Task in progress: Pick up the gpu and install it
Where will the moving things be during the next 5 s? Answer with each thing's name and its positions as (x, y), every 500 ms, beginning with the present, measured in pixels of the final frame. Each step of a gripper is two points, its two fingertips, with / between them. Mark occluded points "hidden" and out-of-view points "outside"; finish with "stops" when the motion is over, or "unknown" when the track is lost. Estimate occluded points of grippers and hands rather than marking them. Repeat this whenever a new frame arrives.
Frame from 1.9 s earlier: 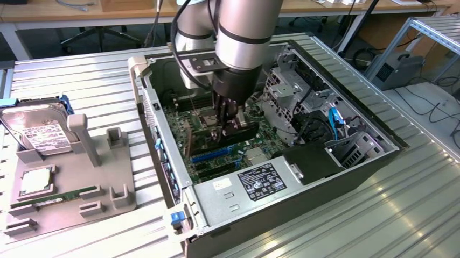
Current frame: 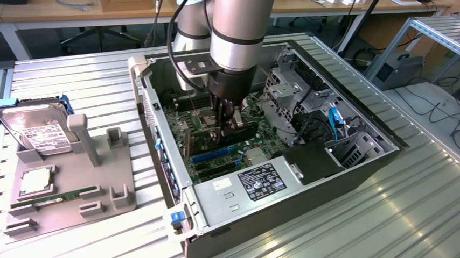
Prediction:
black graphics card: (223, 138) (221, 139) (219, 140) (216, 141) (215, 141) (213, 142) stops
gripper: (220, 132)/(223, 138) (221, 132)/(224, 138) (217, 134)/(220, 140) (212, 136)/(215, 142) (209, 137)/(212, 143) (208, 138)/(211, 144) (208, 139)/(211, 145) (208, 139)/(210, 146) stops

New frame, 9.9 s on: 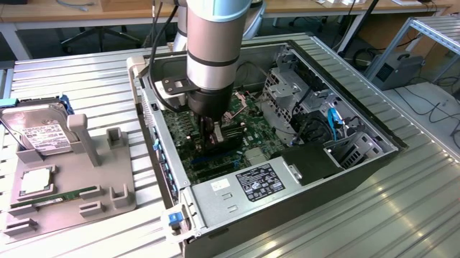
gripper: (203, 144)/(206, 151) (203, 145)/(206, 151) (203, 145)/(206, 151) (203, 144)/(206, 152) (202, 144)/(206, 153) (203, 140)/(207, 149) (203, 134)/(207, 143) (204, 131)/(208, 140) (212, 133)/(213, 134) stops

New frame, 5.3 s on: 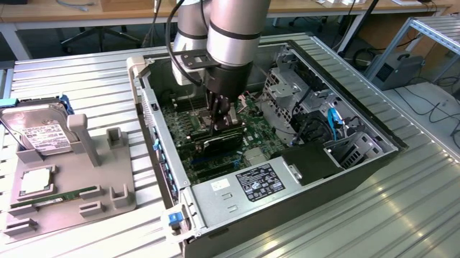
gripper: (215, 133)/(215, 133) (215, 133)/(215, 133) (212, 134)/(212, 134) (209, 136)/(209, 136) (207, 137)/(207, 137) stops

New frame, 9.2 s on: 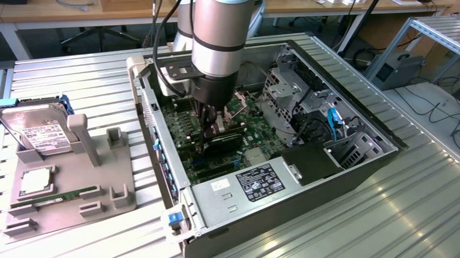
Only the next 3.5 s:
gripper: (204, 142)/(205, 142) (204, 142)/(204, 143) (205, 138)/(205, 139) (207, 136)/(207, 137) (213, 135)/(213, 135) (218, 134)/(218, 134) stops

